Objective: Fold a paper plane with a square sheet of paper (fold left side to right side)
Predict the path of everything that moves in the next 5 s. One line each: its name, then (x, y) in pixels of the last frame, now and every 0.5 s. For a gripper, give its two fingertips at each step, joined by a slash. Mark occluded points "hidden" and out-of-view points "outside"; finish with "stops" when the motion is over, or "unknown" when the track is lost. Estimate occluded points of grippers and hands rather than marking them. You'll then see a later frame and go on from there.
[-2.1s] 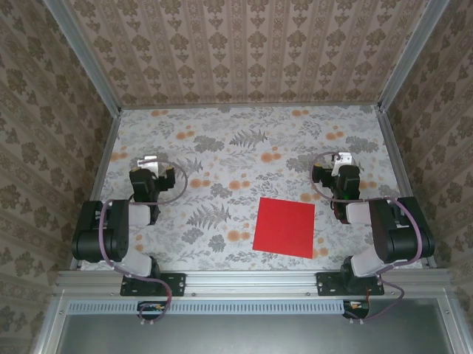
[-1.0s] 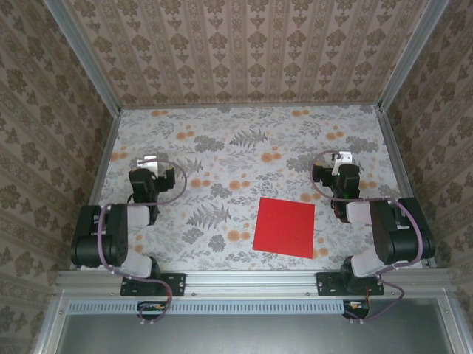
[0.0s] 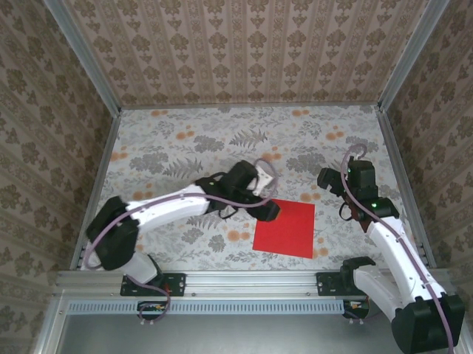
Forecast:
red paper sheet: (285, 227) (285, 227) (283, 226) (274, 214) (266, 203) (264, 201) (264, 201) (264, 201) (264, 201) (261, 201) (263, 194)
robot's left gripper: (259, 199)/(276, 211) (283, 219)/(292, 227) (274, 215)/(281, 219) (261, 201)/(268, 204) (246, 184)/(254, 187) (243, 205)/(251, 206) (245, 211)/(253, 212) (244, 212)/(252, 213) (244, 212)/(252, 213) (245, 211)/(253, 212) (236, 195)/(246, 195)
robot's right gripper: (325, 174)/(351, 184) (328, 178)/(354, 187) (328, 178)/(354, 187) (328, 178)/(355, 188) (314, 184)/(341, 191) (279, 183)/(304, 184) (272, 188)/(296, 187) (270, 190)/(295, 189) (266, 191)/(289, 190) (263, 196)/(276, 196) (263, 195)/(268, 195)

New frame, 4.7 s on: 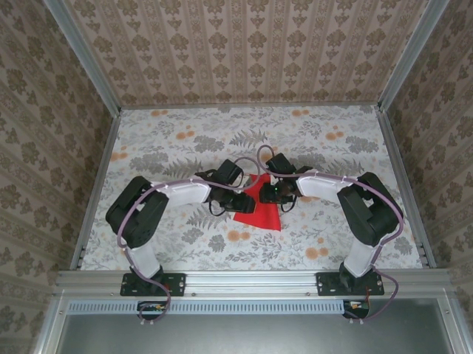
red paper sheet: (259, 201) (266, 190) (262, 176) (259, 166) (256, 165) (254, 165) (246, 184) (245, 198) (245, 201) (246, 202) (251, 201)
robot's left gripper: (244, 209)/(252, 210) (227, 181)/(238, 181) (232, 162)/(239, 168) (241, 161)/(243, 170) (242, 167)/(242, 167) (232, 166)/(232, 166) (229, 186)/(229, 186) (227, 200)/(227, 200) (225, 203)/(226, 203) (228, 202)/(234, 199) (240, 203)/(247, 201)
robot's right gripper: (262, 199)/(270, 199) (266, 186)/(270, 187) (264, 171)/(266, 169) (260, 168)/(261, 165) (262, 167)/(265, 161) (272, 160)/(288, 152) (276, 163)/(289, 160) (267, 178)/(271, 178) (262, 200)/(264, 200) stops

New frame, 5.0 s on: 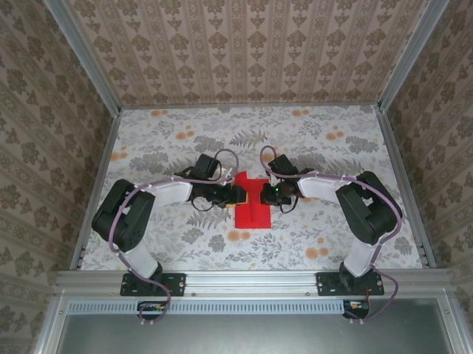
robot's right gripper: (262, 201)/(264, 202) (254, 189)/(262, 191) (252, 193)/(254, 194) (258, 197)/(258, 197) (264, 198)/(264, 198) (266, 199)/(266, 199) (273, 185)/(285, 188) (277, 186)/(290, 189) stops

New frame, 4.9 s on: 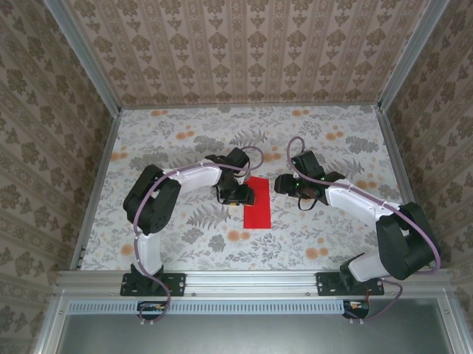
robot's left gripper: (238, 205)/(250, 205) (238, 205)/(250, 205) (238, 205)/(250, 205) (238, 205)/(250, 205) (238, 205)/(250, 205) (240, 197)/(251, 197) (254, 199)/(259, 199) (251, 207)/(254, 206) (243, 207)/(246, 206) (243, 199)/(246, 199) (251, 205)/(254, 205)
robot's right gripper: (278, 186)/(291, 189) (278, 186)/(291, 189) (275, 190)/(285, 192) (268, 199)/(269, 200) stops

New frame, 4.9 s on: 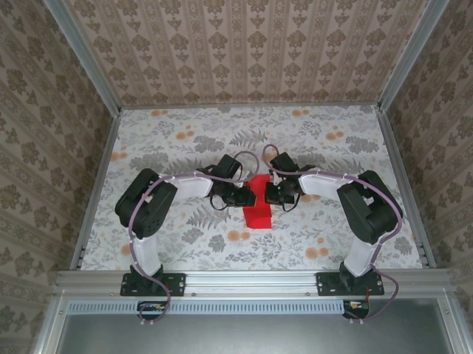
robot's left gripper: (251, 205)/(254, 205) (250, 206)/(253, 206) (250, 207)/(253, 206) (251, 207)/(254, 207) (251, 211)/(254, 211) (249, 222)/(252, 222) (245, 231)/(248, 232) (244, 201)/(248, 201) (248, 207)/(251, 207) stops
robot's right gripper: (268, 202)/(268, 202) (267, 201)/(267, 201) (259, 189)/(259, 189) (256, 191)/(257, 192) (256, 192)/(257, 192) (256, 192)/(257, 192) (256, 192)/(257, 192) (256, 192)/(257, 192) (256, 192)/(256, 192) (262, 189)/(264, 190) (266, 217)/(266, 217)

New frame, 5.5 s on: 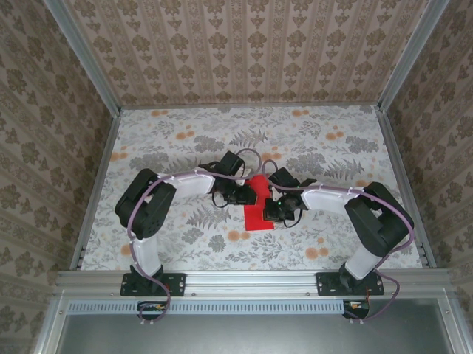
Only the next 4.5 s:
robot's left gripper: (250, 203)/(254, 203) (249, 203)/(252, 203) (249, 200)/(252, 199) (247, 189)/(251, 189) (248, 179)/(252, 178) (243, 172)/(246, 172) (256, 175)/(257, 175) (255, 176)/(256, 176) (253, 169)/(254, 169) (243, 166)/(245, 166)
robot's right gripper: (265, 219)/(266, 219) (266, 219)/(266, 219) (266, 218)/(267, 218) (266, 216)/(267, 216) (266, 215)/(267, 215) (266, 215)/(267, 215) (267, 215)/(267, 215) (267, 215)/(267, 215) (268, 215)/(268, 215) (267, 208)/(275, 209)

